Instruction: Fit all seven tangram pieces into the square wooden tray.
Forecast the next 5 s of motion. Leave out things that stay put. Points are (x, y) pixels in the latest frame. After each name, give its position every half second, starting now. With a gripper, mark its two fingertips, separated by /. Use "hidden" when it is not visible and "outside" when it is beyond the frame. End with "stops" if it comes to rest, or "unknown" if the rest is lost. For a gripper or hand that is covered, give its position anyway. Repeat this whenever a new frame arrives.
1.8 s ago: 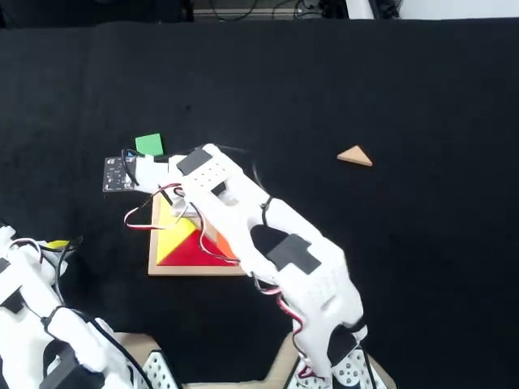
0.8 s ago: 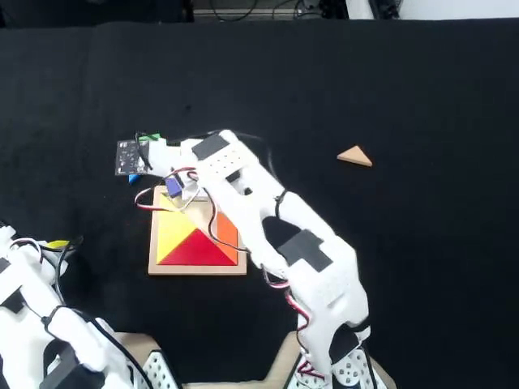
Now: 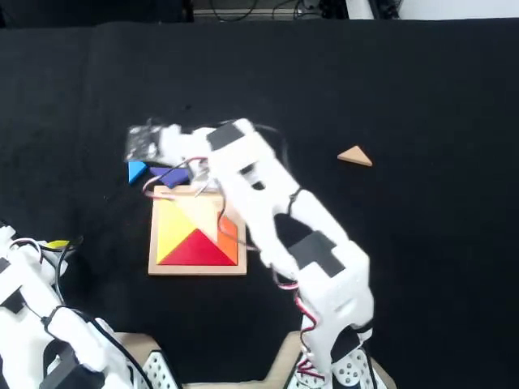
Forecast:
purple triangle: (170, 176) hidden hidden hidden hidden hidden (178, 171) (180, 160) (198, 144) (233, 144) (227, 165)
square wooden tray: (199, 230) (199, 230) (197, 225) (199, 225) (208, 221) stops
large yellow triangle: (173, 229) (173, 229) (171, 224) (173, 224) (182, 220) stops
large red triangle: (197, 251) (197, 251) (196, 246) (198, 246) (207, 242) stops
orange parallelogram: (227, 238) (227, 238) hidden (229, 232) (237, 229) stops
right gripper: (193, 174)/(195, 157) (178, 189)/(178, 171) (171, 187)/(170, 169) (171, 178)/(168, 162) (180, 178)/(177, 166) (180, 177)/(178, 165) (181, 176)/(178, 164) (182, 165)/(180, 154) (199, 149)/(200, 138) (231, 149)/(237, 138) (225, 169)/(232, 159)

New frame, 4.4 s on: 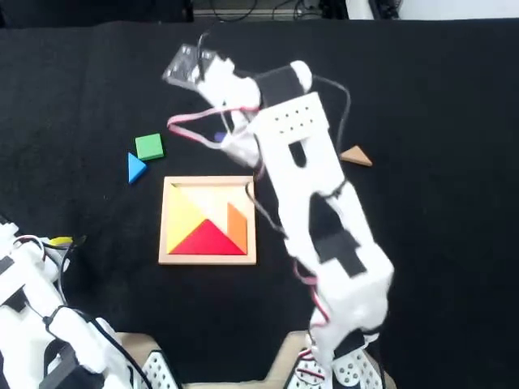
purple triangle: (234, 141) (227, 162) (221, 183) (225, 193) (226, 190) (228, 192) (230, 194) (233, 196) (237, 199) (236, 199) hidden
right gripper: (232, 146)/(238, 135) (226, 166)/(232, 157) (220, 187)/(227, 178) (222, 197)/(230, 188) (223, 194)/(231, 185) (225, 195)/(233, 187) (226, 198)/(235, 190) (229, 198)/(238, 191) (233, 196)/(242, 189) (227, 196)/(236, 188) (215, 205)/(223, 197)

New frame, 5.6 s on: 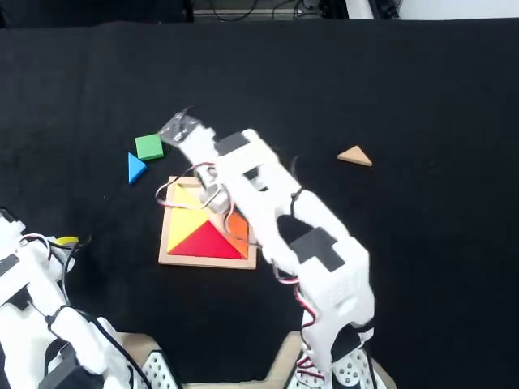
small tan triangle: (355, 156) (355, 156) (355, 156) (355, 156) (355, 156) (352, 162) (347, 171) (343, 180) hidden hidden hidden
left gripper: (79, 239)/(75, 259) (79, 239)/(75, 259) (79, 239)/(75, 259) (82, 238)/(78, 258) (92, 237)/(87, 257) (95, 237)/(90, 257) stops
right gripper: (219, 204)/(227, 196) (213, 203)/(222, 195) (215, 196)/(224, 188) (294, 176)/(306, 170) (364, 182)/(382, 178) (365, 180)/(386, 176) (351, 176)/(374, 171) (337, 173)/(361, 167) (333, 174)/(355, 169) (335, 178)/(353, 174) (337, 182)/(351, 180)

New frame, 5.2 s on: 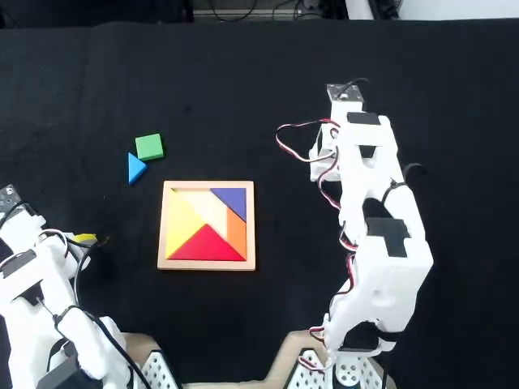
small tan triangle: hidden hidden hidden (324, 198) (262, 218) (224, 216) (218, 218) (218, 222) (222, 221) stops
right gripper: (337, 183)/(350, 182) (332, 186)/(344, 185) (326, 190)/(338, 188) (320, 193)/(332, 190) (257, 217)/(268, 212) (217, 214)/(229, 209) (211, 215)/(223, 211) (212, 217)/(224, 216) (216, 217)/(228, 216) stops

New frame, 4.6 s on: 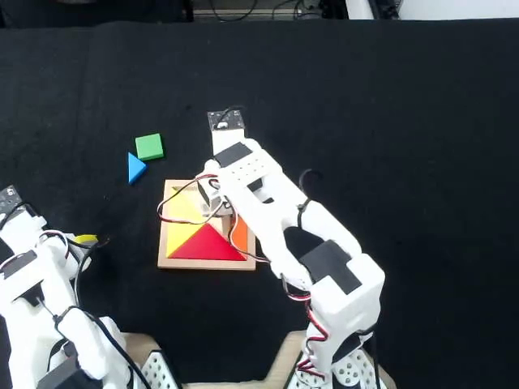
right gripper: (219, 216)/(231, 214) (214, 216)/(230, 213) (213, 212)/(230, 209) (211, 212)/(228, 208) (210, 212)/(225, 208) (209, 212)/(223, 208) (206, 215)/(217, 210) (201, 213)/(211, 207) (200, 212)/(209, 205) (204, 207)/(212, 199) (209, 207)/(217, 199)

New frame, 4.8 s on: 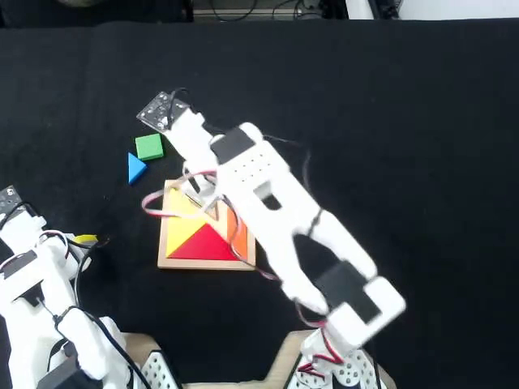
small tan triangle: (217, 219) (218, 220) (217, 225) (215, 229) stops
right gripper: (206, 200)/(214, 193) (214, 217)/(221, 209) (207, 219)/(214, 211) (200, 221)/(207, 213) (202, 228)/(209, 219) (202, 233)/(210, 225) (204, 229)/(211, 221) (202, 227)/(210, 219) stops

